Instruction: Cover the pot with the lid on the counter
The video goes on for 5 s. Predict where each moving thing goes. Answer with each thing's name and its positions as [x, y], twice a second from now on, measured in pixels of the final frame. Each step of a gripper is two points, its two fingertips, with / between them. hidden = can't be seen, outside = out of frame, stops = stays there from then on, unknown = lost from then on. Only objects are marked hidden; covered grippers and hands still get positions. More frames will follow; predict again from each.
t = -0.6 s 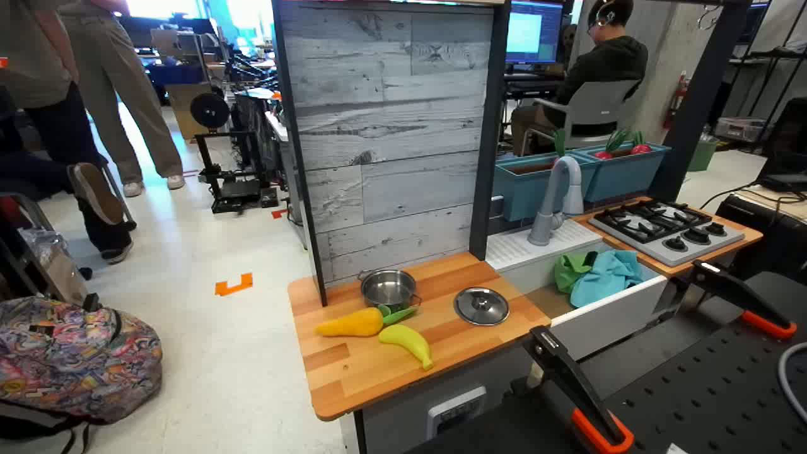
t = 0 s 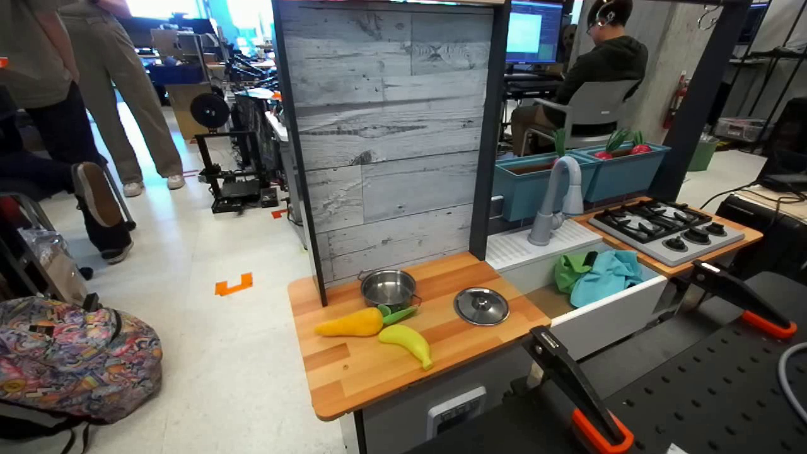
gripper: outside outside [561, 104]/[500, 91] [542, 192]/[490, 192] [539, 255]/[492, 257] [526, 292]/[482, 296] [508, 302]/[467, 308] [498, 302]/[456, 307] [492, 298]/[450, 303] [493, 292]/[451, 298] [497, 296]/[456, 305]

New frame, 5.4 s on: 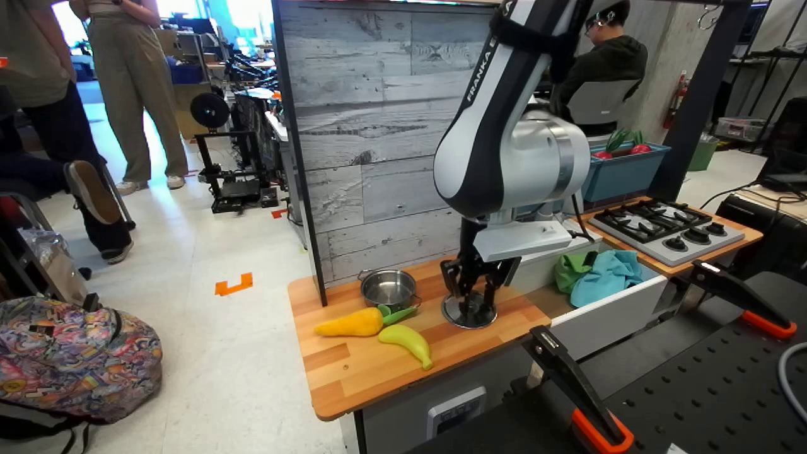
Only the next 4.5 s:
round steel pot lid: [469, 309] [471, 304] [446, 288] [419, 272] [406, 273] [397, 278] [388, 284] stops
gripper: [488, 304]/[465, 310] [479, 302]/[470, 304] [458, 278]/[449, 280] [425, 266]/[416, 268] [411, 267]/[401, 270] [403, 274]/[394, 276] [397, 281]/[388, 283] [401, 279]/[377, 285] [409, 273]/[366, 284] [413, 274]/[365, 288]

